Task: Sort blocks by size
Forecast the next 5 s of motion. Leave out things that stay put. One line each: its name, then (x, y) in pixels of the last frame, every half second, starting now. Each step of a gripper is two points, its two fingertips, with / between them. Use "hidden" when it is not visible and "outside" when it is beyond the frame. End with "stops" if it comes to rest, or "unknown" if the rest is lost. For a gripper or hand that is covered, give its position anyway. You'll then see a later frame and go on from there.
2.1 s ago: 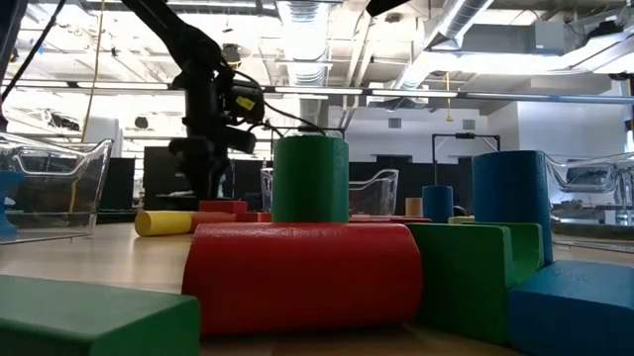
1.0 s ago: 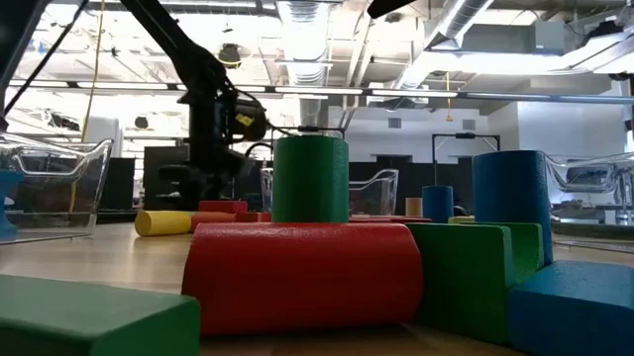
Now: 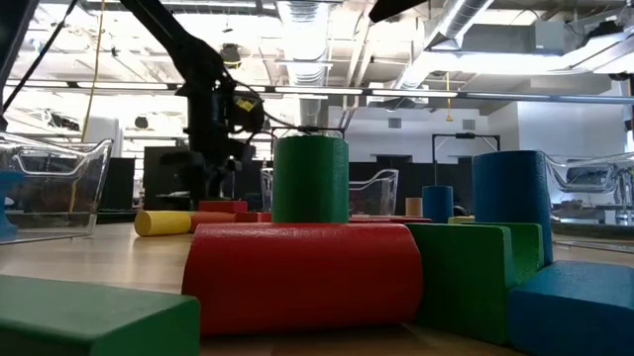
green cylinder block: (211, 187) (222, 136) (233, 85) (245, 34) (245, 27) (243, 19) (235, 9) (235, 6) (235, 3) (235, 2) (240, 6)
robot's left gripper: (208, 209)/(201, 210) (236, 134)/(229, 131) (253, 64)/(240, 57) (255, 46)/(238, 37) (258, 38)/(238, 26) (253, 27)/(232, 12) (247, 13)/outside (253, 7)/outside (252, 4)/outside (253, 4)/outside (257, 11)/outside
robot's right gripper: (373, 18)/(375, 11) outside outside outside outside outside outside outside outside outside outside

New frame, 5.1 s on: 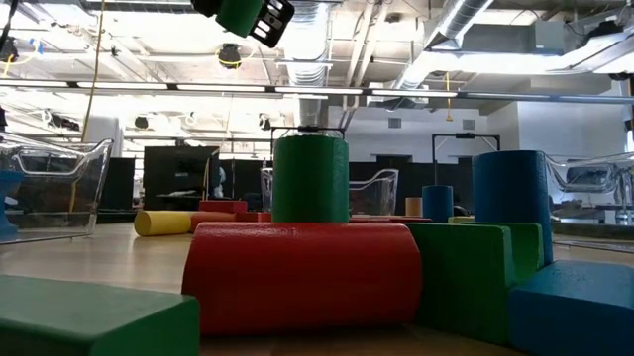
green cylinder block: (242, 7) (314, 40) (410, 58) (539, 64) (620, 71) hidden hidden hidden hidden hidden hidden
robot's left gripper: (257, 11)/outside (245, 35)/(210, 12) (204, 87)/(170, 66) (176, 135)/(135, 116) (160, 144)/(107, 124) (169, 143)/(118, 124) (159, 154)/(109, 137) (224, 162)/(194, 166) (239, 211)/(209, 218) (256, 240)/(228, 244) (243, 233)/(229, 234)
robot's right gripper: outside (292, 15)/(284, 13) (422, 41)/(402, 47) (555, 58)/(534, 64) outside outside outside outside outside/(603, 89) (631, 71)/(598, 86) (618, 61)/(583, 78)

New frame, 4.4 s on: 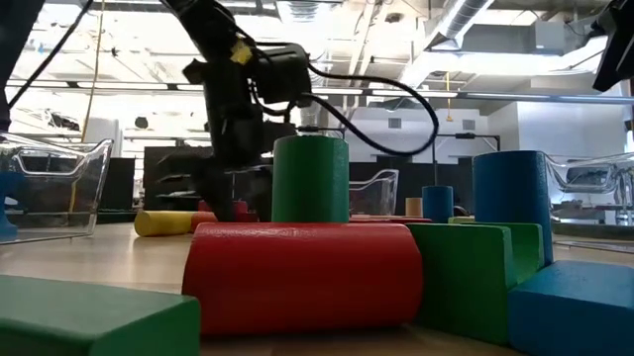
blue rectangular block: hidden hidden hidden (256, 26) (254, 24) (252, 22) (251, 20) (250, 20) (251, 27) (271, 59) (297, 105)
robot's left gripper: (262, 235)/(232, 241) (242, 239)/(228, 239) (269, 136)/(255, 133) (262, 32)/(244, 23) (260, 28)/(243, 18) (255, 29)/(238, 18) (257, 24)/(239, 13) (258, 23)/(240, 13) (256, 21)/(237, 10) (270, 51)/(243, 34) (234, 59)/(218, 52)
robot's right gripper: (632, 71)/(598, 86) (625, 62)/(589, 80) (566, 19)/(532, 39) outside outside outside outside outside outside (269, 21)/(267, 19) (297, 95)/(297, 91)

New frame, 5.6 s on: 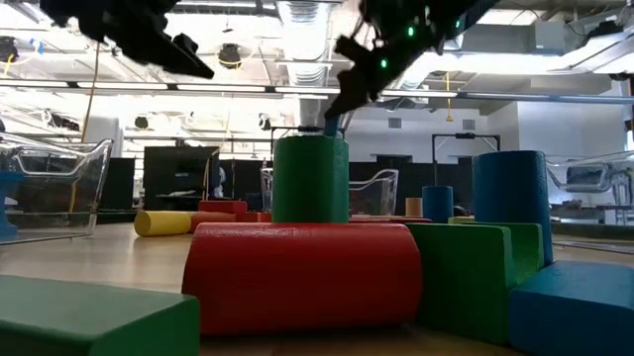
robot's left gripper: (210, 76)/(197, 70) (231, 71)/(221, 62) (238, 92)/(225, 84) (239, 102)/(226, 94) (238, 101)/(224, 93) (231, 93)/(213, 83) (220, 83)/(197, 70) (213, 86)/(182, 73) (228, 152)/(197, 145) stops
robot's right gripper: (323, 119)/(326, 118) (326, 162)/(329, 163) (327, 184)/(332, 186) (328, 171)/(339, 178) (331, 118)/(339, 127) (356, 75)/(354, 90) (416, 34)/(398, 57) outside/(429, 22) (432, 59)/(406, 89) (390, 146)/(368, 161) (417, 247)/(387, 240)

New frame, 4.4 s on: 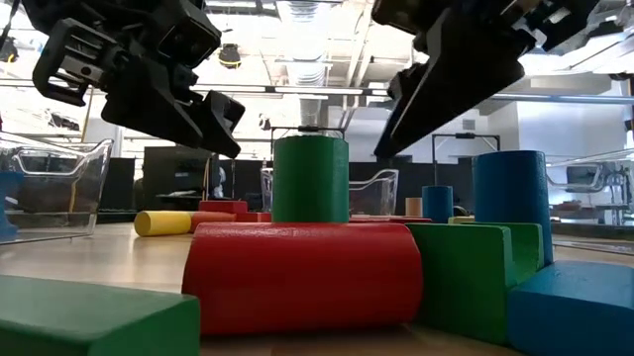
red arch block: (388, 228) (388, 228) (385, 228) (378, 228) (375, 228) (374, 228) (373, 227) (373, 228) (372, 228) (371, 228) (361, 194)
robot's left gripper: (231, 151)/(200, 143) (231, 151)/(200, 143) (233, 147)/(203, 139) (236, 144)/(206, 136) (236, 144)/(206, 136) (236, 144)/(206, 136) (236, 144)/(206, 136) (237, 142)/(207, 135) (239, 140)/(209, 132) stops
robot's right gripper: (399, 142)/(377, 157) (419, 246)/(388, 240) (398, 225)/(381, 224) (397, 228)/(385, 227) (392, 225)/(377, 223) (398, 217)/(376, 216) (394, 213)/(373, 213) (407, 219)/(374, 212) (397, 216)/(358, 208) (407, 256)/(360, 241) (404, 263)/(372, 253)

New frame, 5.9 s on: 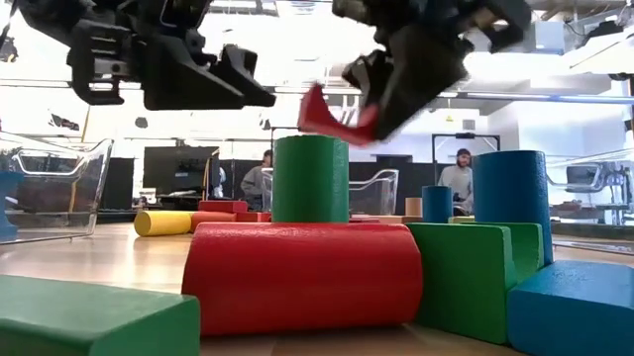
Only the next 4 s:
red arch block: (339, 118) (316, 73) (308, 79) (296, 74) (297, 81) (300, 85) (302, 85) (278, 74) (233, 54)
robot's left gripper: (269, 98)/(244, 101) (277, 54)/(262, 77) (281, 38)/(264, 72) (293, 46)/(275, 86) (308, 56)/(297, 89) (303, 73)/(292, 102) (299, 73)/(290, 97) (292, 61)/(283, 85) (209, 41)/(197, 58)
robot's right gripper: (376, 134)/(356, 140) (348, 88)/(335, 100) (333, 94)/(324, 105) (318, 86)/(311, 99) (320, 85)/(313, 100) (328, 92)/(321, 107) (331, 92)/(323, 107) (343, 97)/(331, 116) (375, 117)/(361, 136)

